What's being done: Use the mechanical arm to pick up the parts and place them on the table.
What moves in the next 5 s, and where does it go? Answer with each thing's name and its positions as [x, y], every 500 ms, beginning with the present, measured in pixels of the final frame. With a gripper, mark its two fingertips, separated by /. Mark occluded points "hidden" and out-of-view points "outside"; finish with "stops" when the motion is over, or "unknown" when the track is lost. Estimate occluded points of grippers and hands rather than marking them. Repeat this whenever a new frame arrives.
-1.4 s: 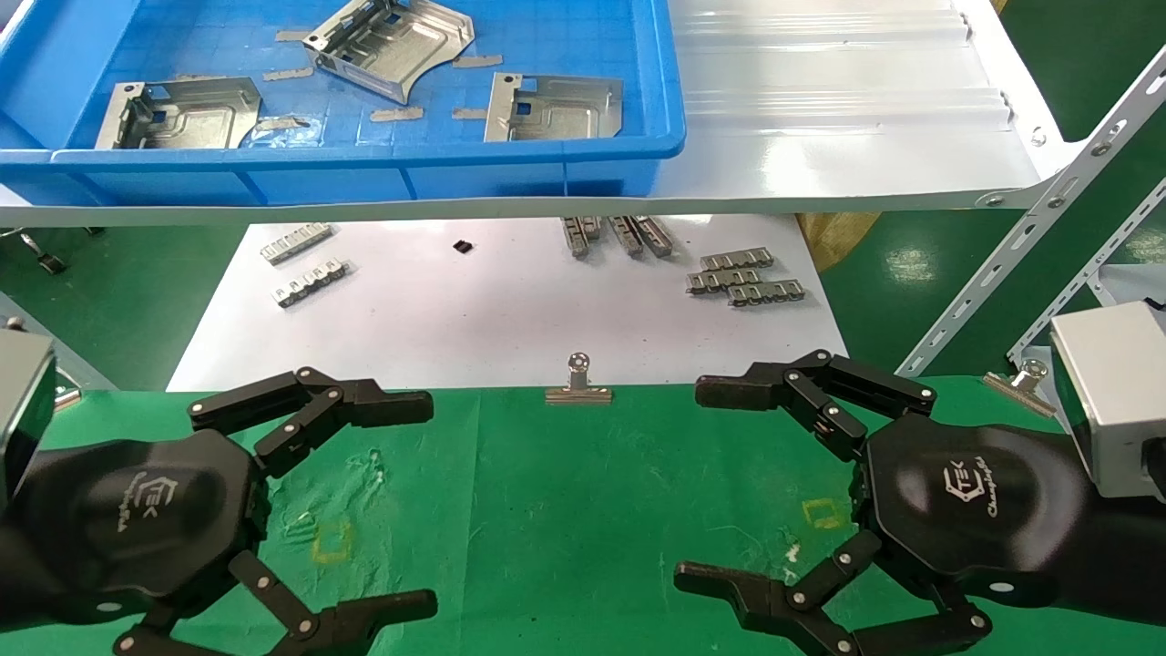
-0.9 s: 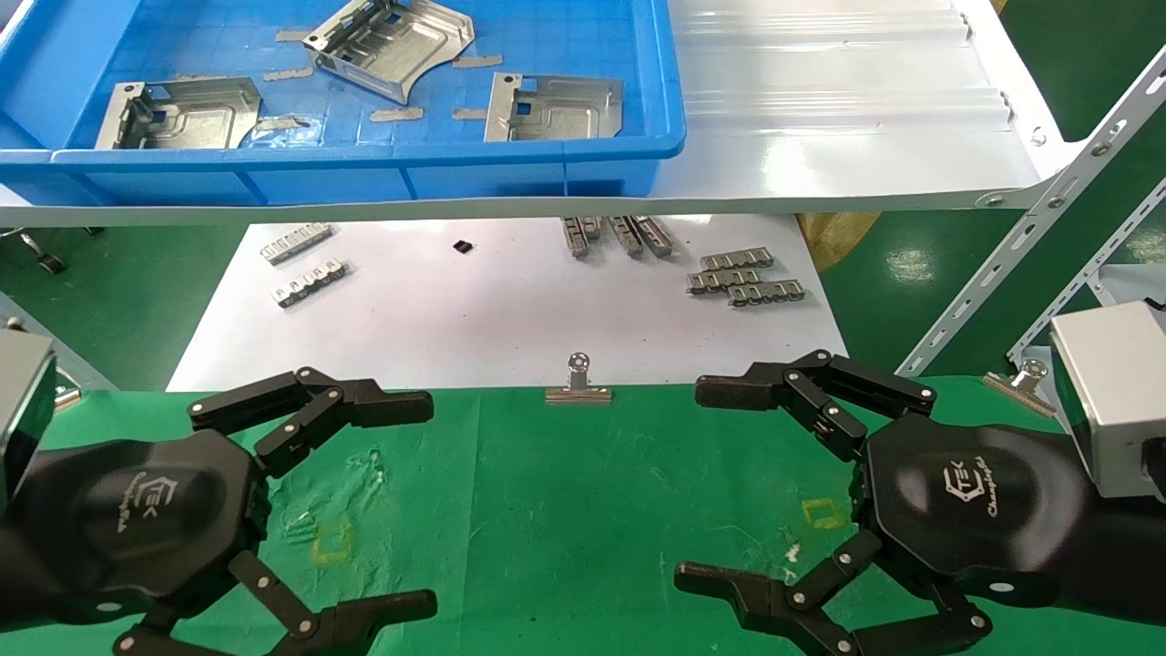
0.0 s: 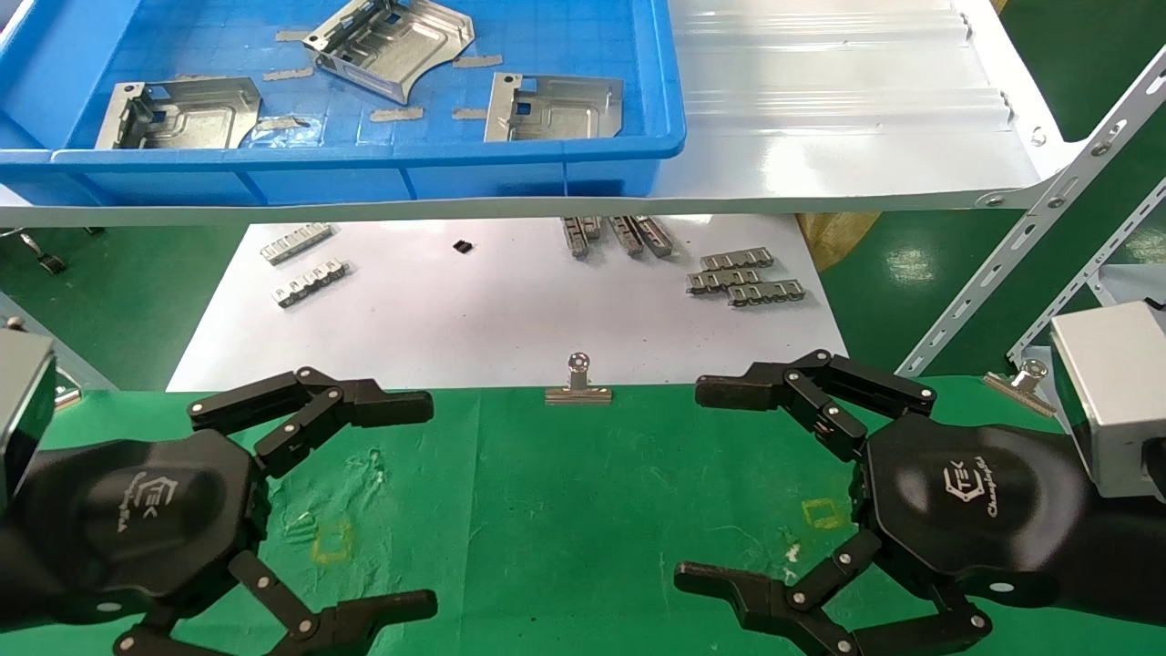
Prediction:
silver metal bracket: [392, 42] [392, 42] [392, 42] [392, 42] [392, 42] [392, 42] [392, 42] [394, 27] [385, 133] [367, 328] [350, 523]
robot's left gripper: [412, 595]/[411, 432] [412, 595]/[411, 432] [411, 590]/[410, 426] [424, 200]/[382, 102] outside [378, 22]/outside [374, 32]/[328, 1] [368, 12]/[350, 0] outside [415, 163]/[411, 147] [357, 440]/[358, 427]
robot's right gripper: [684, 579]/[695, 393] [679, 570]/[690, 398] [663, 536]/[673, 419] [654, 493]/[658, 452] [654, 477]/[655, 467] [654, 479]/[655, 465] [655, 503]/[660, 445] [668, 549]/[678, 411] [681, 575]/[693, 396] stops

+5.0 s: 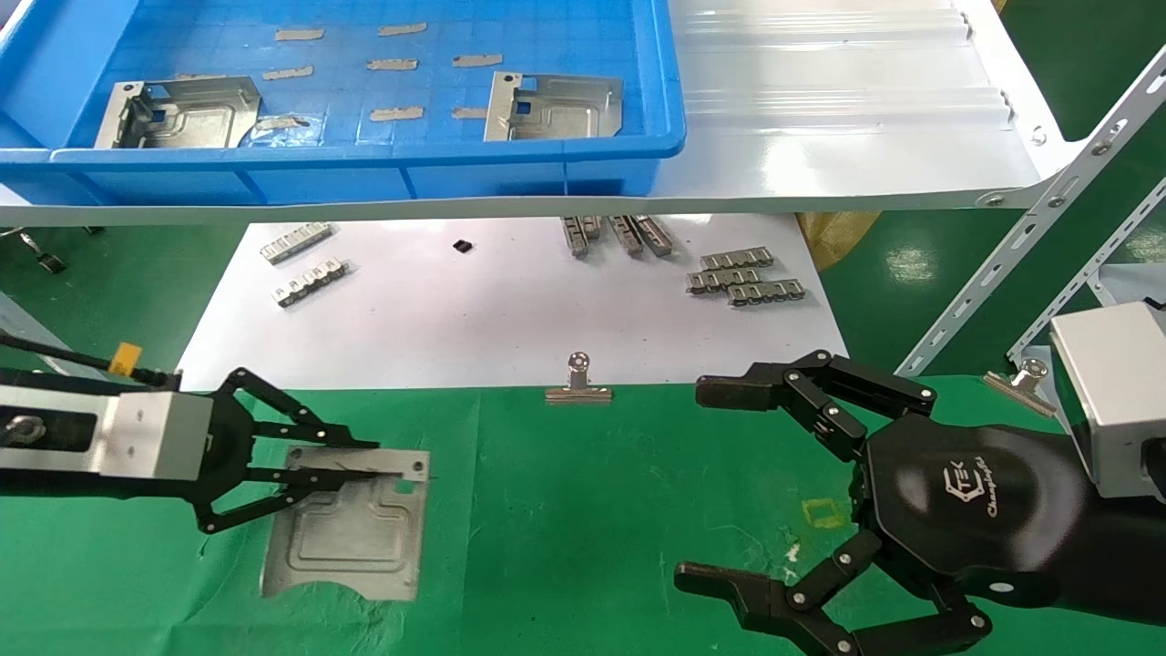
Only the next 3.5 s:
silver metal bracket: [350, 523] [334, 531] [324, 536] stops
robot's left gripper: [357, 440]/[358, 427] [332, 489]/[334, 476] [331, 503]/[333, 483] [338, 559]/[339, 507] [356, 561]/[354, 477] [385, 545]/[378, 444] [405, 540]/[396, 425] [413, 566]/[407, 423]

